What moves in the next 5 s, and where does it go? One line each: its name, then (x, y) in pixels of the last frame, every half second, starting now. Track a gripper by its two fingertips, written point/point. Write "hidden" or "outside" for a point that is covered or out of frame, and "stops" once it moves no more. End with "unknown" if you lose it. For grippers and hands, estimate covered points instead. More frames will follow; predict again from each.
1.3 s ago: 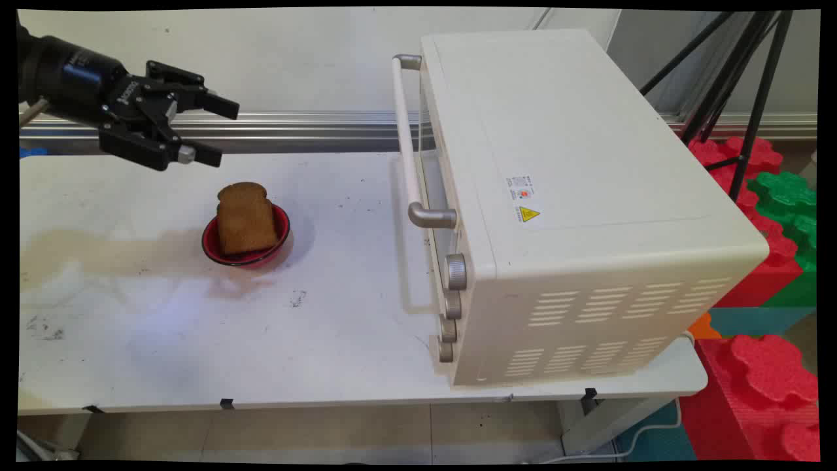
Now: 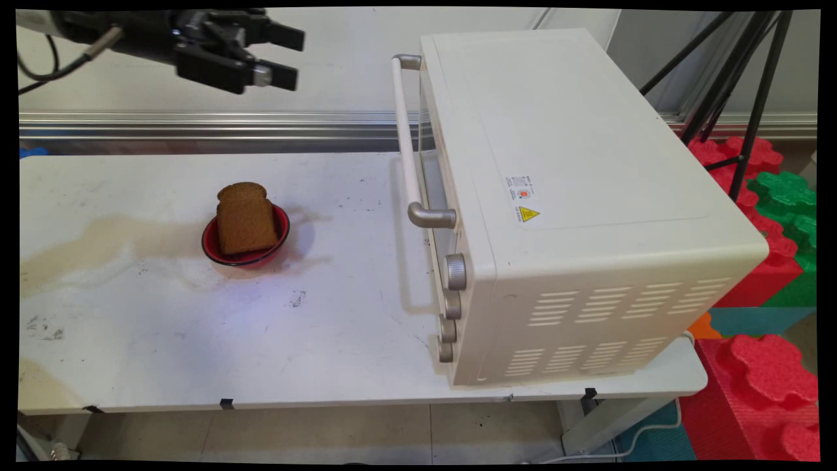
toaster oven glass door with handle: (432, 184) (432, 184) (432, 184) (432, 184) (432, 184) (432, 184) (432, 184) (431, 185) (423, 186) (411, 188) (398, 191)
black robot gripper: (303, 41)/(296, 81) (347, 55)/(346, 95) (376, 73)/(377, 115) (391, 88)/(393, 122) (399, 101)/(404, 121) (408, 114)/(414, 121) (415, 128)/(422, 130) (419, 135)/(426, 137) (411, 141)/(416, 143) (390, 149)/(395, 151) (367, 158)/(372, 161)

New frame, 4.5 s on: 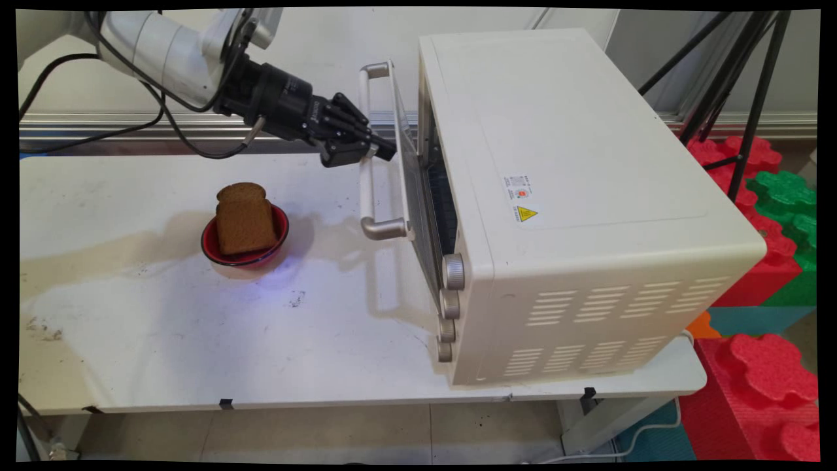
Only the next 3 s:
toaster oven glass door with handle: (411, 188) (398, 192) (386, 196) (377, 201) (371, 205) (365, 211) (362, 215)
black robot gripper: (388, 149)/(394, 152) (366, 159)/(371, 162) (346, 170)/(352, 173) (329, 182)/(334, 184) (315, 194)/(321, 195) (304, 205)/(310, 206) (298, 211)/(305, 212)

